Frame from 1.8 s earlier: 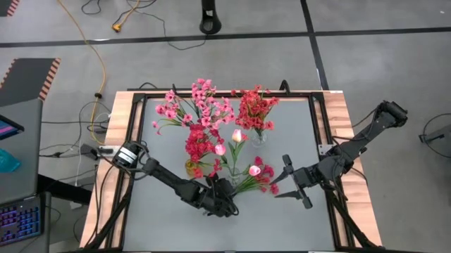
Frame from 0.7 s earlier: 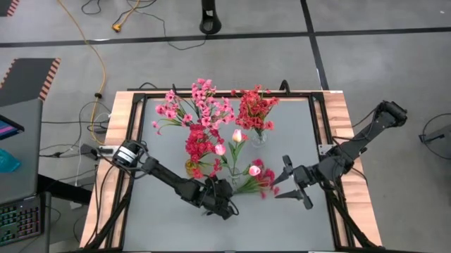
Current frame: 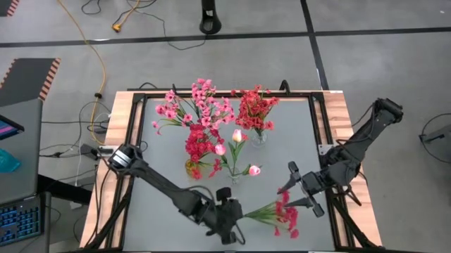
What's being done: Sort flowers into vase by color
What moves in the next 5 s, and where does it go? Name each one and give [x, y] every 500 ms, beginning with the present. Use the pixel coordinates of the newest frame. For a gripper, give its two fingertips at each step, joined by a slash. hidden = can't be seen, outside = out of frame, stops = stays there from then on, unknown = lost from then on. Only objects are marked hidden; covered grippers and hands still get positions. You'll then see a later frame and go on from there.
deep pink flower bunch: [274, 214] [267, 214] [273, 199] [285, 191] [299, 198] [301, 195] [295, 191] [288, 190] stops
robot's left gripper: [242, 217]/[242, 217] [231, 218]/[231, 218] [230, 203]/[230, 203] [247, 197]/[247, 197] [256, 202]/[256, 202] [263, 198]/[263, 198] [265, 200]/[267, 206] [267, 199]/[268, 206] [266, 201]/[266, 202] stops
robot's right gripper: [284, 207]/[278, 193] [287, 208]/[279, 194] [283, 202]/[277, 188] [265, 207]/[261, 191] [264, 208]/[260, 192] [264, 206]/[261, 196] [261, 203]/[260, 201] [258, 206]/[257, 203] stops

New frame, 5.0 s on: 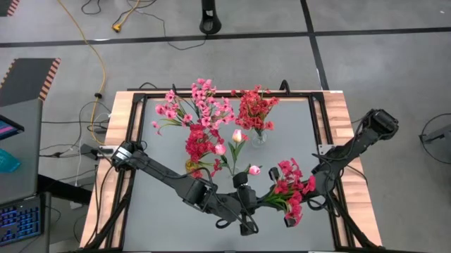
deep pink flower bunch: [288, 192] [289, 190] [274, 179] [233, 154] [205, 138] [191, 126] [197, 130] [221, 148] [195, 138] [174, 134] [181, 137]
robot's left gripper: [266, 201]/[266, 201] [264, 198]/[264, 198] [243, 180]/[243, 180] [206, 163]/[206, 163] [194, 150]/[194, 150] [183, 142]/[184, 142] [186, 143]/[186, 143] [208, 155]/[208, 155] [201, 144]/[201, 144] [185, 147]/[185, 147] [192, 147]/[192, 147]
robot's right gripper: [257, 205]/[256, 201] [258, 207]/[255, 198] [269, 201]/[265, 186] [276, 195]/[271, 180] [282, 186]/[277, 171] [278, 182]/[274, 167] [271, 170]/[268, 157] [271, 166]/[267, 153] [275, 163]/[272, 150] [276, 156]/[273, 144] [276, 139]/[276, 128]

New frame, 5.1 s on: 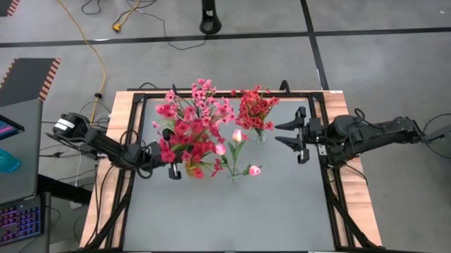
deep pink flower bunch: [184, 137] [193, 137] [190, 139] [175, 140] [163, 145] [159, 150] [157, 155] [156, 161] [157, 163] [161, 165] [166, 165]
robot's left gripper: [194, 147]/[194, 147] [195, 147]/[195, 147] [193, 146]/[193, 147] [185, 144]/[189, 150] [176, 144]/[180, 151] [165, 146]/[169, 153] [161, 145]/[164, 152] [158, 157]/[159, 165] [158, 157]/[159, 165] [162, 156]/[162, 164] [170, 156]/[171, 165]
robot's right gripper: [275, 138]/[275, 127] [274, 139]/[274, 128] [274, 139]/[274, 128] [275, 138]/[275, 127] [288, 134]/[287, 123] [299, 132]/[298, 121] [299, 132]/[298, 121] [298, 133]/[297, 123] [298, 134]/[297, 123] [296, 136]/[296, 127] [287, 142]/[287, 134]

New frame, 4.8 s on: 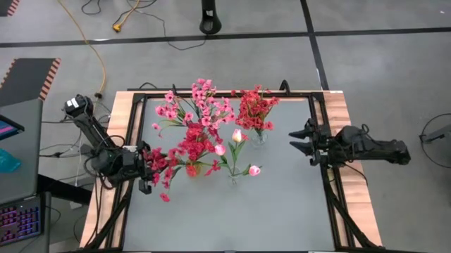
deep pink flower bunch: [166, 168] [167, 161] [169, 153] [168, 149] [163, 150] stops
robot's left gripper: [168, 156]/[169, 164] [174, 157]/[175, 166] [181, 149]/[183, 158] [179, 141]/[181, 150] [179, 147]/[179, 155] [172, 145]/[172, 154] [173, 147]/[173, 155] [173, 146]/[173, 153] [175, 151]/[175, 155] [175, 147]/[175, 152] [175, 156]/[173, 167]

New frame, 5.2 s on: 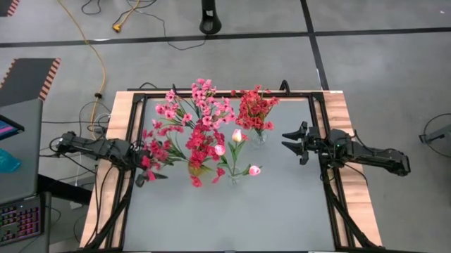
robot's left gripper: [173, 166]/[168, 178] [172, 172]/[166, 181] [170, 178]/[169, 184] [177, 157]/[177, 166] [175, 144]/[175, 152] [173, 146]/[174, 150] [175, 151]/[175, 155] stops

